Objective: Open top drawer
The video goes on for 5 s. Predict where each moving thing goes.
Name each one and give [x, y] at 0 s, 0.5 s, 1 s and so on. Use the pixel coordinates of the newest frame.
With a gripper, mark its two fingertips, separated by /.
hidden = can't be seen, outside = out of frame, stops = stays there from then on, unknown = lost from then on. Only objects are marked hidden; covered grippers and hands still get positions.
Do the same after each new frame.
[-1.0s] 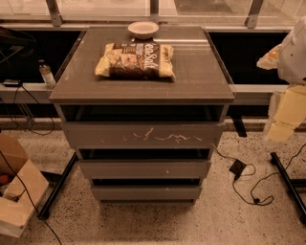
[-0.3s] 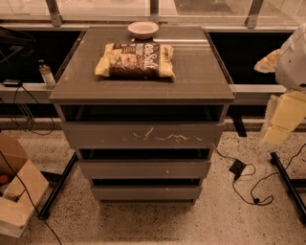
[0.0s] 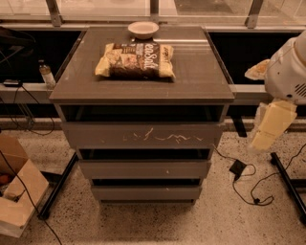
gray scratched drawer: [143, 128] [143, 128] [143, 128] [143, 128] [143, 128] [143, 128] [143, 128] [143, 129] [143, 129] [143, 139] [142, 145]
robot gripper with yellow fingers: [246, 75]/[254, 150] [231, 88]/[235, 154] [224, 97]/[224, 159] [220, 105]/[219, 164] [208, 114]/[203, 170] [202, 114]/[192, 164] [197, 115]/[186, 158] [192, 117]/[181, 152] [187, 119]/[177, 146] [184, 137]/[181, 150] [185, 150]/[185, 173]

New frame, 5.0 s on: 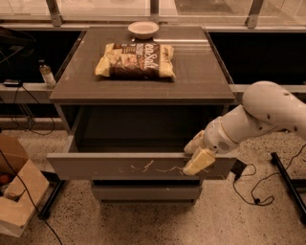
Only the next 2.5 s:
gray scratched drawer: [142, 145] [142, 145] [142, 145] [142, 147] [142, 150] [142, 157]
robot gripper with yellow fingers: [185, 150]/[185, 173] [189, 142]/[190, 188] [188, 136]/[189, 190] [185, 150]/[185, 185] [186, 159]/[185, 177] [186, 170]/[188, 181]

